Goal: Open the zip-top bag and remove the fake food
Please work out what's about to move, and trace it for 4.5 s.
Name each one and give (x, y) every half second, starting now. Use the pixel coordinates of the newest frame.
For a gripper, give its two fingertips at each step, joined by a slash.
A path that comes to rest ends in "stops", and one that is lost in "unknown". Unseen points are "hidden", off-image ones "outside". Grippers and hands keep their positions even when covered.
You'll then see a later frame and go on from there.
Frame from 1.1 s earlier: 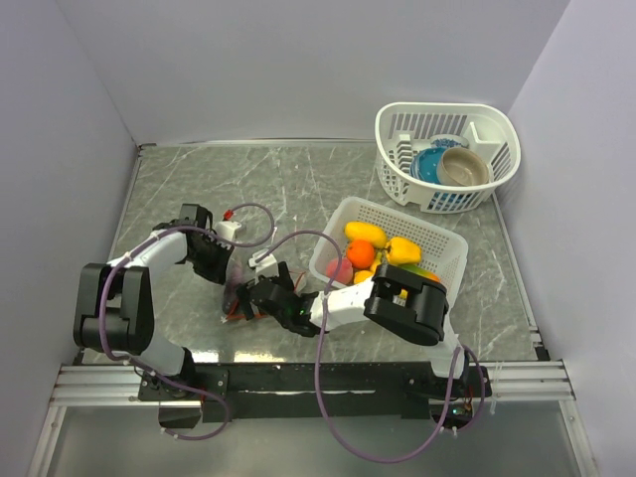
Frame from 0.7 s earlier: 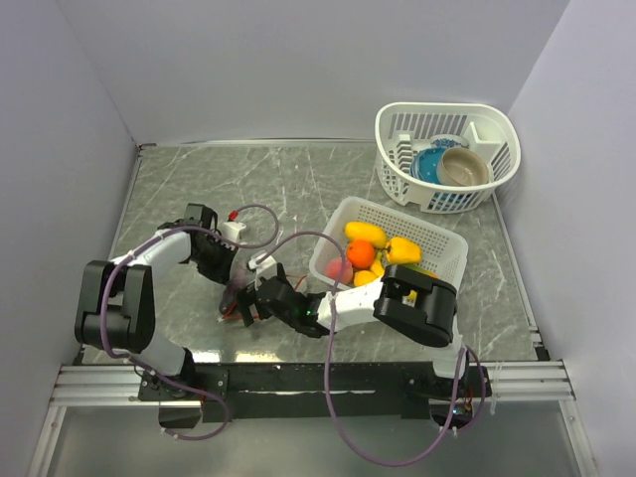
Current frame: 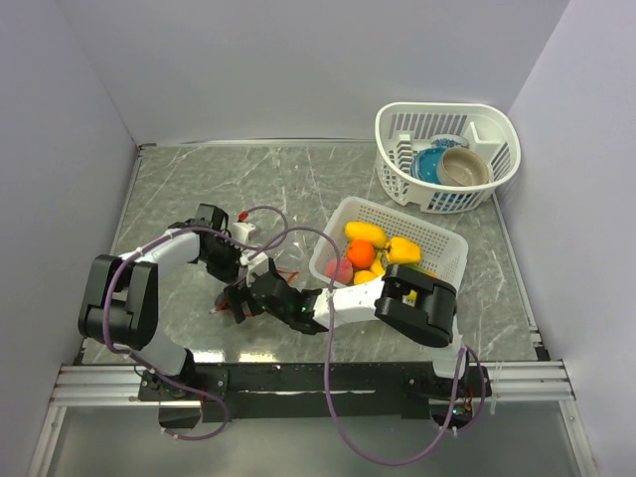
clear zip-top bag with orange zipper: (251, 287) (249, 286) (249, 288) (250, 292) (252, 297) (255, 298) (267, 311) (273, 312) (265, 293) (259, 274)
dark purple fake fruit: (224, 299) hidden hidden hidden hidden (236, 309) (252, 275) (364, 195) hidden hidden
robot's left gripper: (237, 283)/(237, 283) (240, 282)/(240, 282) (241, 283)/(241, 283) (240, 282)/(240, 282) (242, 275)/(242, 275) (238, 244)/(238, 244) (252, 263)/(252, 263) (251, 280)/(251, 280) (244, 262)/(244, 262) (223, 218)/(247, 227)
robot's right gripper: (229, 302)/(255, 283) (224, 298)/(250, 279) (219, 303)/(241, 279) (235, 304)/(244, 293) (239, 308)/(249, 295) (231, 322)/(240, 306) (229, 289)/(241, 274) (355, 196)/(373, 197) (349, 235)/(381, 236) (335, 238)/(368, 237)

